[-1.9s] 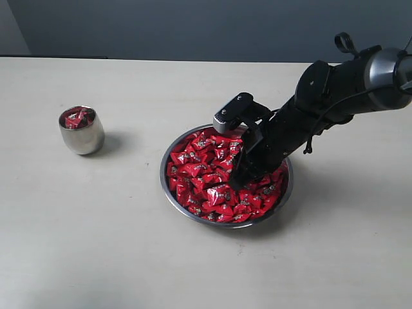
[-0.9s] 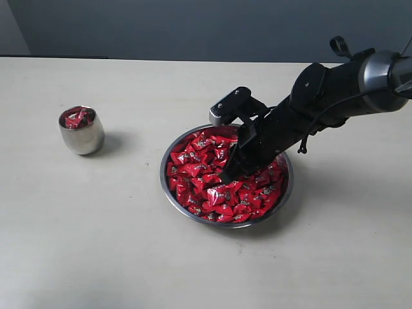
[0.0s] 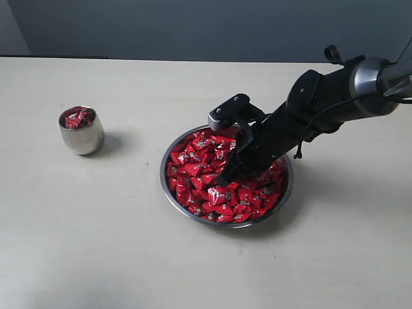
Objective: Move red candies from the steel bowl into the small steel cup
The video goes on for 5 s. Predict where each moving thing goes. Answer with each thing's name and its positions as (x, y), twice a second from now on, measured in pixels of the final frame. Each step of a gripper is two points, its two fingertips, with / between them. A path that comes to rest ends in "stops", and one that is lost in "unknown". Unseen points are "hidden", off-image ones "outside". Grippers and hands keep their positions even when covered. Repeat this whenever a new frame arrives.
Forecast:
red wrapped candy: (227, 174) (226, 161) (227, 122) (180, 91) (97, 86) (67, 108) (70, 106) (72, 109) (76, 115) stops
robot's right gripper: (225, 179)/(230, 175) (230, 156)/(230, 156) (231, 122)/(231, 122) (210, 71)/(210, 70) (85, 91)/(85, 90) (71, 109)/(71, 109) (74, 109)/(74, 109) (76, 112)/(76, 112) (76, 113)/(76, 113) (61, 101)/(80, 91) (77, 58)/(77, 58)

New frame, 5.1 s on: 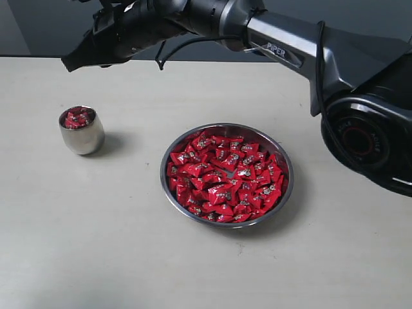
robot's right gripper: (78, 58)/(78, 58) (125, 64)/(125, 64) (244, 93)/(244, 93) (255, 105)/(255, 105) (247, 146)/(247, 146) (248, 161)/(248, 161) (241, 168)/(241, 168) (220, 159)/(220, 159) (211, 160)/(211, 160) (203, 175)/(206, 158) (207, 167)/(209, 148)

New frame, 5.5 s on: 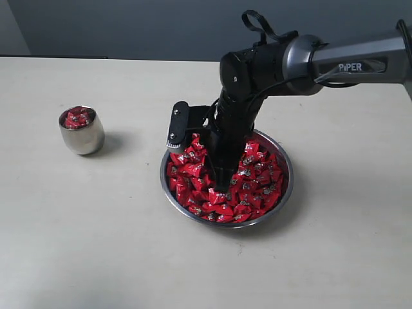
red wrapped candy: (213, 180) (213, 180) (214, 180) (214, 182) (215, 183) (216, 183) (219, 171) (217, 155) (187, 124) (149, 101) (111, 95)
robot's right gripper: (210, 184)/(212, 166) (205, 182)/(208, 164) (205, 184)/(208, 165) (206, 189)/(209, 171) (207, 193)/(210, 175) (208, 188)/(209, 178) (216, 180)/(217, 169) (211, 145)/(214, 134) (175, 108)/(181, 99) (126, 80)/(134, 73) (82, 76)/(92, 71)

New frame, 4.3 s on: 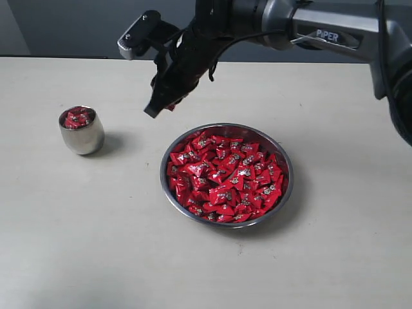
red wrapped candy: (165, 104) (126, 97) (88, 91) (66, 90) (68, 97) (72, 104) (74, 108) (75, 113) (76, 118) stops
robot's right gripper: (154, 106)/(161, 98) (100, 77)/(109, 72) (54, 81)/(65, 78) (50, 80)/(61, 80) (54, 87)/(65, 87) (58, 95)/(69, 94) (60, 99)/(71, 98) (61, 102)/(72, 101) (57, 103)/(74, 101) (58, 102)/(76, 99) (64, 74)/(65, 73)

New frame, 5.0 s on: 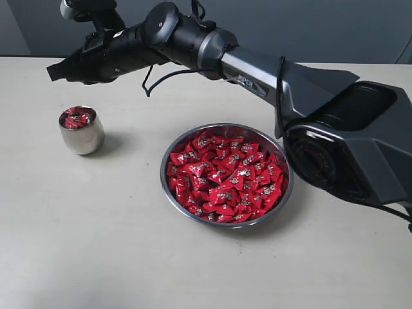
robot's right gripper: (64, 74)/(65, 73) (76, 57)/(76, 57) (111, 32)/(111, 32) (213, 36)/(213, 36) (324, 41)/(324, 41) (338, 25)/(338, 25) (343, 37)/(343, 37) outside outside outside outside

